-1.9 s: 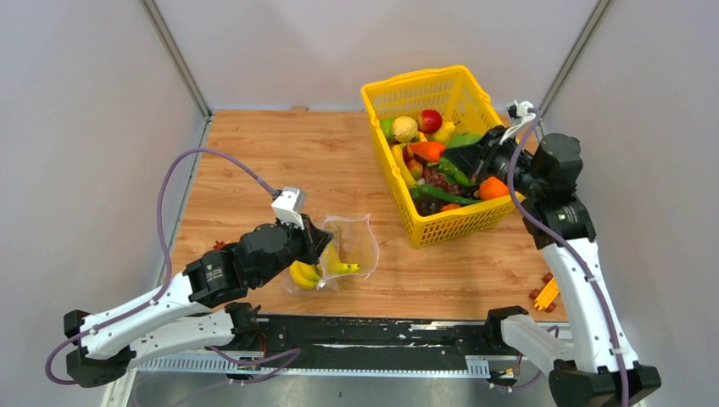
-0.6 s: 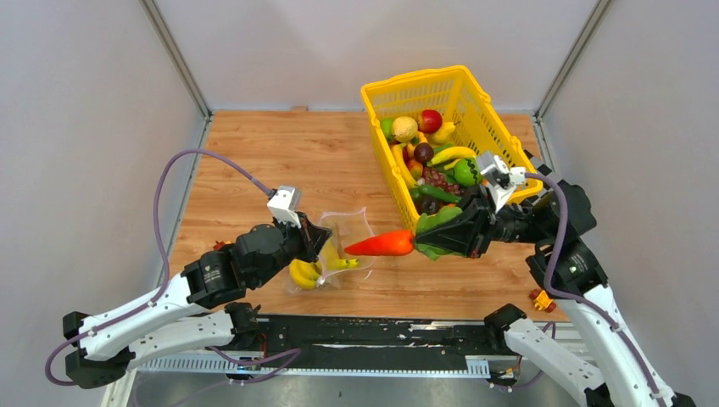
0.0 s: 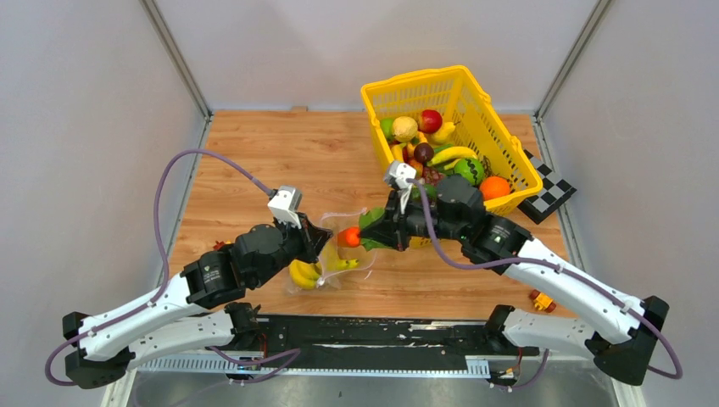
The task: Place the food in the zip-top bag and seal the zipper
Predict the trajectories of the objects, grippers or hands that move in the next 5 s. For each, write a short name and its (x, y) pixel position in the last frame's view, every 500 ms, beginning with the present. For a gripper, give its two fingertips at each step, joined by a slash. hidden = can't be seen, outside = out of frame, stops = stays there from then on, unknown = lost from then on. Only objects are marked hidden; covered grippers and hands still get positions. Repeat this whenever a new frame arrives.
toy carrot with green leaves: (359, 234) (350, 236) (345, 249) (344, 253) (343, 253) (335, 254) stops
robot's right gripper: (361, 232)/(361, 231) (346, 226)/(349, 220) (344, 244)/(350, 226) (352, 259)/(355, 252) (338, 247)/(338, 246) (330, 256)/(331, 254) (337, 253)/(342, 238) (406, 177)/(432, 166) (461, 177)/(492, 175) (481, 176)/(512, 178) (477, 184)/(506, 185)

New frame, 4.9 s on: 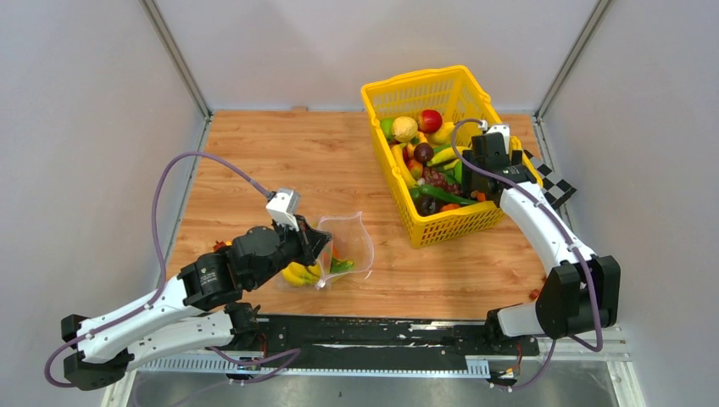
orange fruit: (486, 189) (485, 190) (477, 189) (449, 188) (422, 194) (379, 237) (362, 239) (347, 239) (337, 245) (337, 248) (338, 251)
robot's right gripper: (476, 182)/(508, 184) (476, 185)/(502, 186) (458, 181)/(483, 182) (439, 179)/(461, 179) (419, 183)/(434, 176) (375, 241)/(380, 220) (356, 247)/(365, 228) (338, 245)/(348, 221) (328, 256)/(338, 224) (348, 236)/(364, 212) (352, 243)/(356, 240)

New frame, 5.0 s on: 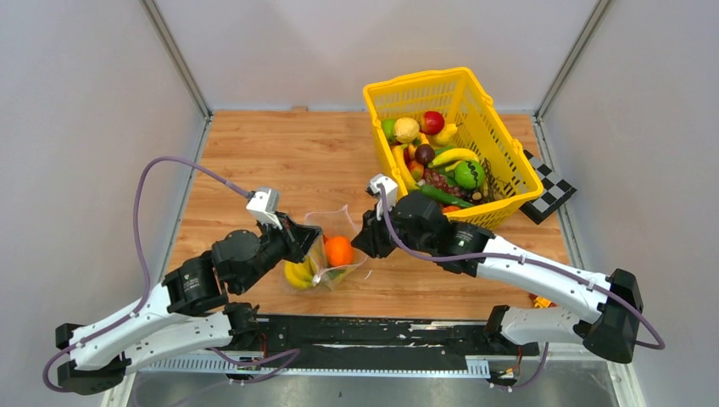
clear zip-top bag: (325, 250) (302, 239) (293, 243) (309, 249) (313, 250) (316, 251) stops
toy carrot with green leaves: (329, 263) (309, 251) (295, 254) (303, 254) (307, 255) (309, 256) stops
yellow banana bunch: (304, 271) (310, 270) (288, 275) (294, 275) stops
orange fruit: (338, 251) (315, 226) (292, 226) (303, 227) (307, 228) (310, 229) (310, 229) (310, 229) (310, 229) (313, 230) (317, 231)
pale yellow round fruit: (406, 129) (406, 129) (406, 129) (406, 129) (406, 129) (406, 129) (406, 129) (406, 129) (406, 129) (413, 134) (424, 139)
robot's left gripper: (321, 228)/(321, 228) (281, 222)/(281, 222) (272, 223)/(272, 223) (300, 225)/(300, 225) (308, 227)/(308, 227) (311, 229)/(311, 229) (311, 229)/(311, 229) (312, 230)/(312, 230) (312, 230)/(312, 230) (312, 230)/(312, 230) (322, 234)/(322, 234)
robot's right gripper: (352, 243)/(356, 240) (324, 221)/(324, 221) (314, 224)/(314, 223) (335, 225)/(341, 220) (357, 201)/(383, 186) (411, 155)/(444, 153) (417, 152)/(444, 157) (400, 122)/(425, 129) (398, 130)/(419, 134) (405, 138)/(423, 139) (420, 149)/(439, 148)

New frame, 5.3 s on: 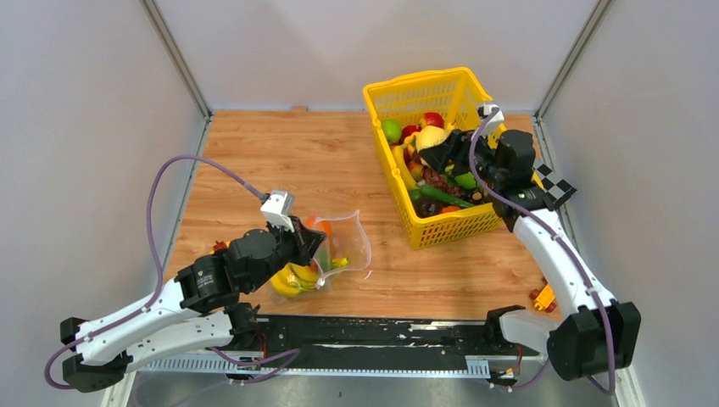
clear zip-top bag: (322, 253) (324, 254) (323, 254) (321, 254) (319, 253) (321, 252) (318, 249) (299, 234) (292, 239) (307, 245) (311, 247)
toy carrot with green leaves: (315, 259) (316, 260) (316, 260) (315, 260) (312, 263) (312, 263) (309, 260) (293, 248) (282, 253) (299, 258) (303, 261)
yellow banana bunch: (300, 277) (300, 277) (300, 277) (300, 277) (299, 277) (299, 277) (300, 275) (304, 266) (279, 270) (289, 274) (291, 275)
orange fruit: (319, 230) (319, 230) (319, 230) (319, 230) (316, 229) (316, 229) (313, 227) (301, 217) (283, 222) (299, 225) (303, 227)
pale yellow round fruit: (431, 141) (368, 203) (348, 241) (341, 238) (329, 251) (327, 251) (323, 248) (303, 237) (291, 241) (312, 244) (318, 246)
robot's left gripper: (325, 234)/(325, 234) (327, 234)/(327, 234) (326, 233)/(326, 233) (326, 232)/(326, 232) (325, 230)/(325, 230) (324, 229)/(324, 229) (320, 228)/(320, 228) (271, 213)/(271, 213) (281, 219)/(281, 219) (307, 224)/(307, 224) (313, 227)/(313, 227)
robot's right gripper: (421, 151)/(439, 148) (363, 222)/(369, 205) (348, 256)/(356, 239) (339, 251)/(353, 230) (337, 251)/(354, 225) (357, 240)/(372, 226) (357, 242)/(357, 241) (305, 223)/(305, 222) (323, 221)/(324, 220) (354, 209)/(376, 188) (439, 155)/(478, 153)

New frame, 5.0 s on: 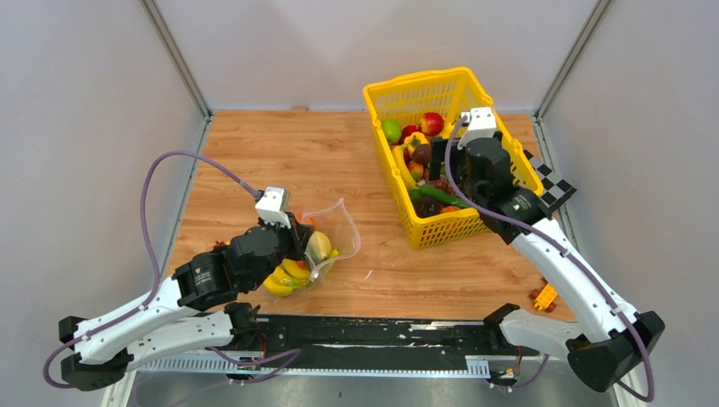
clear zip-top bag: (311, 247) (313, 249) (315, 249) (316, 250) (318, 250) stops
orange fruit: (303, 227) (305, 228) (307, 229) (308, 229) (309, 229) (310, 229) (311, 230) (312, 231) (313, 232) stops
pale yellow round fruit: (318, 246) (320, 248) (321, 248) (322, 248) (324, 250) stops
small green toy watermelon: hidden (470, 174) (470, 174) (470, 174) (455, 173) (443, 174) (426, 189) (397, 216) (371, 239) (359, 240) (343, 242)
robot's left gripper: (313, 227)/(313, 227) (316, 228)/(316, 228) (318, 230)/(318, 230) (318, 230)/(318, 230) (321, 232)/(321, 232) (324, 233)/(324, 233) (326, 234)/(326, 234) (332, 234)/(332, 234) (334, 236)/(334, 236) (336, 234)/(336, 234) (329, 230)/(329, 230)
robot's right gripper: (433, 157)/(472, 153) (459, 168)/(495, 170) (453, 173)/(487, 172) (453, 171)/(480, 170) (440, 171)/(466, 171) (436, 172)/(459, 172) (422, 181)/(438, 174) (392, 229)/(396, 207) (367, 250)/(373, 228) (353, 246)/(368, 223) (332, 252)/(347, 227)

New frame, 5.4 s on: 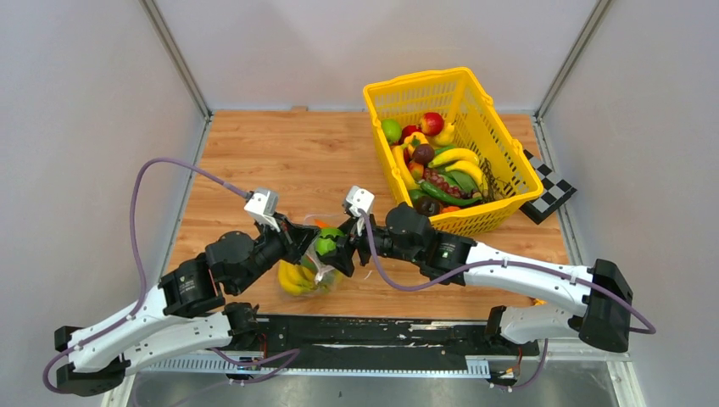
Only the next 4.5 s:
clear zip-top bag: (317, 254) (318, 252) (321, 250) (320, 249) (315, 248) (304, 240) (313, 236) (302, 235) (300, 240) (307, 242)
toy carrot with green leaves: (309, 266) (310, 266) (311, 266) (311, 266) (308, 265) (303, 261) (316, 254) (298, 256) (293, 259) (301, 257)
yellow banana bunch: (301, 275) (302, 275) (303, 275) (303, 275) (301, 274) (308, 269) (327, 264) (310, 264) (294, 273) (300, 271)
orange fruit: (319, 232) (319, 229) (321, 229) (319, 229) (314, 228) (312, 221) (332, 230) (298, 220) (291, 224) (297, 224)
pale yellow round fruit: (324, 251) (325, 250) (326, 250) (324, 249) (318, 247) (316, 246) (330, 249) (316, 243) (299, 241) (294, 243)
small green toy watermelon: (330, 244) (336, 243) (340, 245) (339, 245) (331, 248) (307, 242) (302, 236) (294, 236) (302, 230) (315, 230)
robot's left gripper: (319, 228)/(319, 228) (313, 225)/(313, 225) (312, 224)/(312, 224) (312, 225)/(312, 225) (309, 225)/(309, 225) (262, 215)/(262, 215) (282, 221)/(282, 221) (266, 222)/(266, 222) (276, 224)/(276, 224) (283, 221)/(283, 221)
robot's right gripper: (321, 257)/(335, 231) (313, 254)/(329, 225) (348, 234)/(362, 210) (354, 244)/(364, 236) (354, 239)/(355, 238) (315, 228)/(316, 227) (315, 219)/(315, 218) (310, 206)/(311, 205) (329, 199)/(330, 199) (339, 211)/(342, 209)

